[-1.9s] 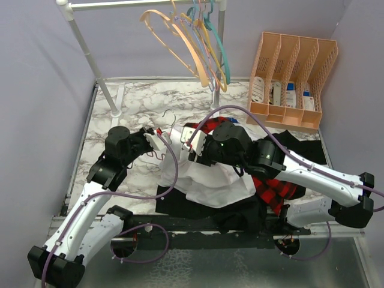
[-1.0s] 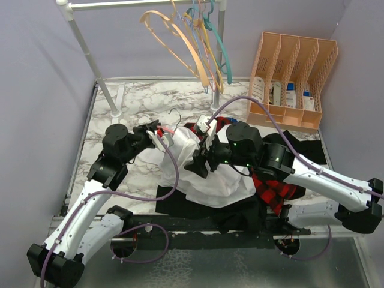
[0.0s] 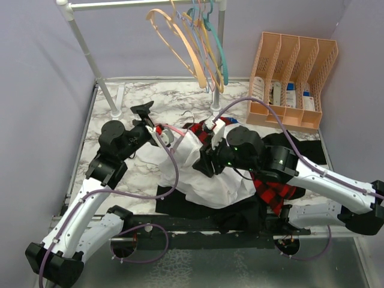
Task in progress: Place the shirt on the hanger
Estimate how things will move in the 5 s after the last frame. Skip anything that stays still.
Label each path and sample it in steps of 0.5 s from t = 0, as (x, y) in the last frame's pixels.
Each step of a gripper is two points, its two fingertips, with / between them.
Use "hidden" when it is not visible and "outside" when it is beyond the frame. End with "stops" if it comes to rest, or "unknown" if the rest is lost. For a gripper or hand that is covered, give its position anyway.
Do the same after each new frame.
pink hanger: (179, 143) (201, 122) (175, 115) (168, 125) (161, 134) (154, 143) (154, 143) (154, 143) (154, 143) (154, 143) (164, 140)
robot's left gripper: (155, 102)/(168, 123) (139, 69)/(162, 88) (92, 73)/(124, 76) (115, 100)/(141, 103) (143, 121)/(161, 129) (153, 126)/(164, 131) (138, 123)/(149, 130) (139, 113)/(148, 124) (152, 119)/(155, 130) (151, 124)/(153, 129) (151, 131)/(151, 132)
robot's right gripper: (194, 164)/(200, 157) (218, 158)/(225, 151) (238, 156)/(239, 155) (222, 167)/(225, 165) (227, 166)/(243, 152) (179, 129)/(199, 114) (179, 143)/(192, 135) (190, 152)/(203, 147) (195, 153)/(208, 148) (198, 154)/(211, 150) (203, 151)/(215, 147)

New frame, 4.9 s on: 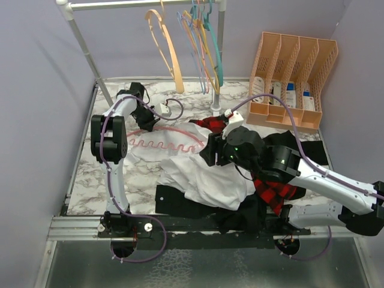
pink hanger: (164, 139) (160, 142) (160, 147) (160, 153) (161, 159) (163, 162) (163, 170) (163, 172) (163, 172) (164, 172) (165, 158)
robot's left gripper: (151, 130)/(152, 130) (146, 128)/(146, 129) (134, 141)/(134, 142) (131, 141)/(131, 141) (141, 146)/(141, 147) (144, 148)/(144, 149) (148, 156)/(148, 156) (148, 156)/(148, 157) (149, 156)/(149, 157) (149, 156)/(149, 157) (148, 145)/(148, 145)
robot's right gripper: (201, 152)/(213, 148) (209, 150)/(221, 146) (205, 150)/(214, 145) (205, 151)/(217, 144) (215, 151)/(226, 139) (210, 159)/(213, 141) (210, 178)/(208, 165) (215, 191)/(211, 178) (207, 192)/(200, 174) (214, 192)/(211, 181) (215, 189)/(215, 188)

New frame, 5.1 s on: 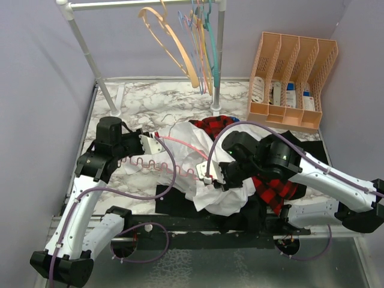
pink hanger: (165, 155) (165, 148) (167, 147) (171, 144) (175, 140) (176, 142) (177, 149) (176, 152) (177, 151) (176, 143) (174, 137)
robot's left gripper: (147, 137)/(147, 138) (146, 130)/(146, 131) (147, 128)/(147, 129) (155, 132)/(155, 133) (158, 122)/(158, 122) (160, 125)/(160, 126) (160, 132)/(160, 133) (159, 134)/(159, 135) (158, 132)/(158, 132) (154, 122)/(154, 123) (151, 117)/(152, 118)
robot's right gripper: (215, 187)/(215, 187) (212, 176)/(211, 175) (212, 173)/(211, 172) (181, 151)/(181, 150) (175, 161)/(173, 155) (192, 158)/(192, 128) (213, 155)/(217, 135) (211, 163)/(212, 147) (219, 167)/(219, 166) (233, 175)/(233, 173) (231, 178)/(237, 153)

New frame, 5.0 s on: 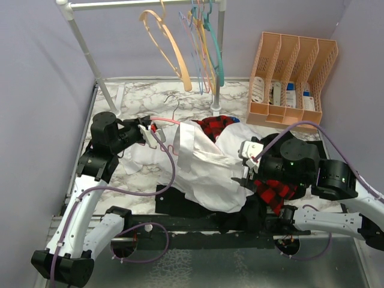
pink hanger: (174, 137) (171, 134) (168, 135) (166, 139) (165, 139) (166, 137) (170, 138) (176, 139) stops
robot's left gripper: (151, 117)/(152, 118) (149, 117)/(149, 118) (147, 118)/(147, 119) (145, 125)/(146, 126) (144, 125)/(144, 126) (144, 124)/(144, 124) (148, 117)/(148, 117) (159, 125)/(160, 126) (163, 120)/(163, 121) stops
robot's right gripper: (230, 177)/(237, 152) (195, 158)/(197, 135) (190, 160)/(190, 141) (191, 156)/(191, 144) (192, 153)/(192, 152) (194, 140)/(195, 139) (196, 133)/(196, 132) (190, 125)/(190, 124) (189, 147)/(197, 123) (202, 140)/(217, 114) (200, 159)/(214, 134)

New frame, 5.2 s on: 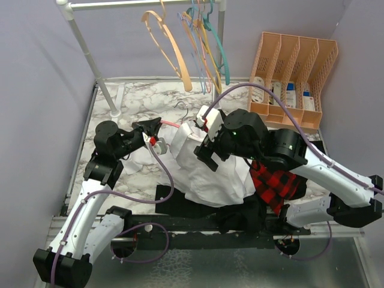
pink hanger: (178, 140) (177, 138) (183, 137) (201, 145) (210, 157) (210, 155) (220, 147) (229, 138) stops
white shirt: (203, 164) (203, 164) (202, 165) (203, 169) (207, 171) (210, 172) (215, 172) (218, 170) stops
robot's left gripper: (163, 119)/(163, 120) (163, 114)/(163, 115) (161, 110)/(163, 114) (87, 52)/(126, 64) (122, 116)/(146, 123) (157, 144)/(171, 152) (175, 146)/(177, 153) (184, 163)/(184, 168) (192, 154)/(197, 159) (203, 153)/(207, 158) (202, 154)/(202, 154)
robot's right gripper: (198, 157)/(211, 133) (197, 163)/(201, 154) (197, 161)/(203, 152) (219, 165)/(226, 158) (224, 168)/(230, 161) (227, 165)/(233, 157) (247, 157)/(254, 149) (241, 154)/(248, 147) stops

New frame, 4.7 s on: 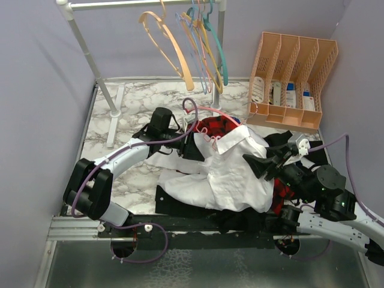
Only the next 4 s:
pink hanger: (230, 134) (230, 135) (232, 132) (232, 132) (232, 131) (233, 131) (230, 132) (211, 138) (199, 140)
white shirt: (218, 169) (218, 169) (220, 169) (220, 169) (220, 169) (220, 168) (216, 166) (209, 165) (204, 164)
robot's left gripper: (204, 159)/(205, 160) (186, 132)/(186, 132) (192, 158)/(196, 160) (194, 161)/(202, 157) (201, 158)/(208, 153) (207, 164)/(208, 163) (194, 142)/(194, 142) (187, 141)/(187, 141) (167, 127)/(168, 127)
robot's right gripper: (244, 152)/(251, 146) (245, 155)/(252, 148) (246, 154)/(254, 146) (246, 153)/(253, 146) (246, 153)/(253, 146) (249, 153)/(256, 146) (245, 153)/(252, 145) (241, 161)/(247, 151) (262, 153)/(263, 153)

